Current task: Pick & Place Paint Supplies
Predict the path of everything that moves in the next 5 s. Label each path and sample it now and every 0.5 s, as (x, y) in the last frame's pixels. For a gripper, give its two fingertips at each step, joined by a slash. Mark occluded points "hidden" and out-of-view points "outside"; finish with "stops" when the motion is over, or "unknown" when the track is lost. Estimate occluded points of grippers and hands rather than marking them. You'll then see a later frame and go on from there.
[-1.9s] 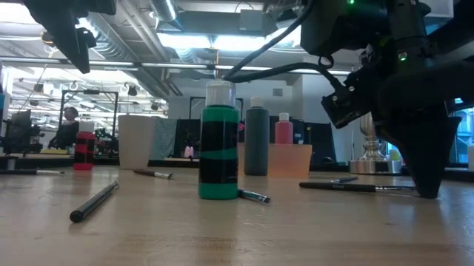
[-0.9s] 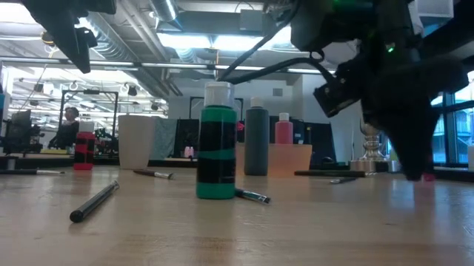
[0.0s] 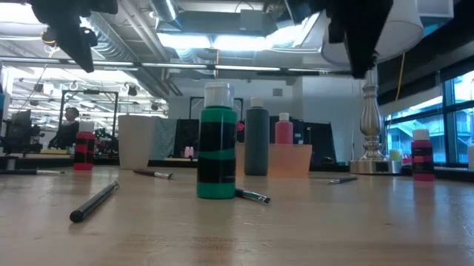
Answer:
black paintbrush: (308, 73) (298, 28) hidden hidden hidden hidden hidden hidden hidden hidden hidden
robot's left gripper: (91, 71)/(82, 55) (135, 24)/outside outside outside outside outside outside outside outside outside outside
robot's right gripper: (357, 77)/(357, 77) (332, 33)/(332, 33) outside outside outside outside outside outside outside stops

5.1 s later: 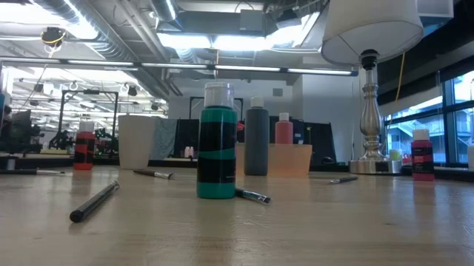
black paintbrush: hidden hidden hidden hidden (135, 4) hidden hidden (102, 14) (114, 32) (129, 53) (139, 72)
robot's left gripper: outside outside outside outside/(173, 1) outside outside outside (112, 11)/(112, 10) (127, 27)/(127, 25) (139, 51)/(140, 50) (148, 68)/(149, 67)

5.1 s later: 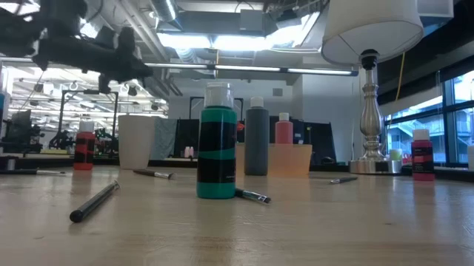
black paintbrush: (141, 76) (140, 84) (139, 91) (139, 99) hidden hidden hidden hidden hidden hidden hidden
robot's left gripper: (153, 73)/(153, 72) (156, 96)/(157, 95) (152, 98)/(154, 97) (149, 99)/(155, 97) (146, 69)/(151, 65) (147, 30)/(146, 21) (149, 42)/(146, 30) (149, 45)/(146, 32) (148, 45)/(145, 32) (146, 40)/(143, 26) (146, 43)/(142, 29)
robot's right gripper: outside outside outside outside outside outside/(204, 5) (237, 37)/(262, 53) (252, 70)/(276, 76) (249, 85)/(274, 88) (247, 84)/(272, 88) (244, 83)/(269, 88)

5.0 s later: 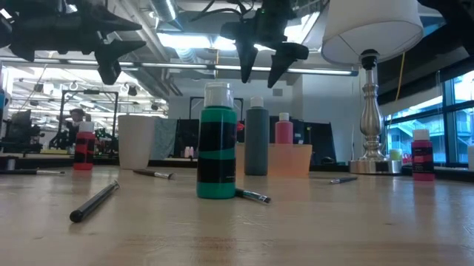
dark gray paint bottle: (256, 138) (256, 138) (256, 138) (256, 138) (256, 138) (255, 138) (254, 138) (253, 138) (253, 138) (250, 137) (248, 122)
robot's right gripper: (244, 83)/(269, 88) (243, 88)/(267, 92) (242, 104)/(266, 105) (241, 105)/(265, 106) (237, 104)/(262, 105) (240, 113)/(265, 114) (240, 118)/(265, 117) (243, 118)/(264, 117) (244, 118)/(262, 118) (243, 117)/(260, 119) (240, 100)/(257, 103)

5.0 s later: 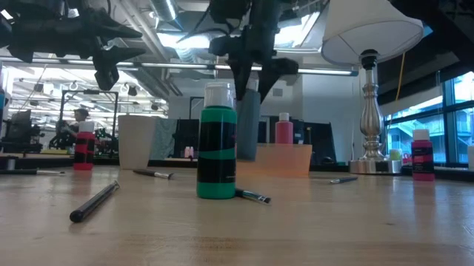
dark gray paint bottle: (248, 122) (243, 96) (244, 89) (248, 98) (251, 111) (253, 122) (251, 130) (249, 137) (249, 137) stops
robot's right gripper: (240, 100)/(257, 103) (236, 64)/(253, 71) (243, 70)/(257, 75) (244, 84)/(257, 87) (249, 92)/(261, 94) (251, 104)/(262, 105) (249, 116)/(261, 116) (246, 121)/(256, 120) stops

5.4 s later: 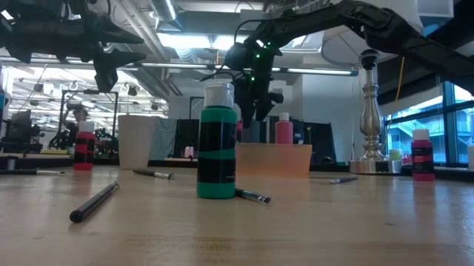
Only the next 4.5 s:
robot's left gripper: (146, 56)/(144, 43) (146, 57)/(144, 44) (146, 57)/(144, 44) (146, 60)/(144, 47) (145, 62)/(143, 50) (145, 62)/(143, 49) (145, 62)/(143, 50) (145, 63)/(144, 50) (150, 47)/(148, 31) (139, 2)/outside
robot's right gripper: (247, 128)/(257, 127) (246, 129)/(256, 128) (244, 132)/(256, 130) (244, 132)/(256, 130) (247, 122)/(259, 120) (248, 121)/(260, 118) (249, 93)/(262, 92) (236, 47)/(246, 54) (235, 40)/(245, 49) (236, 36)/(249, 47)

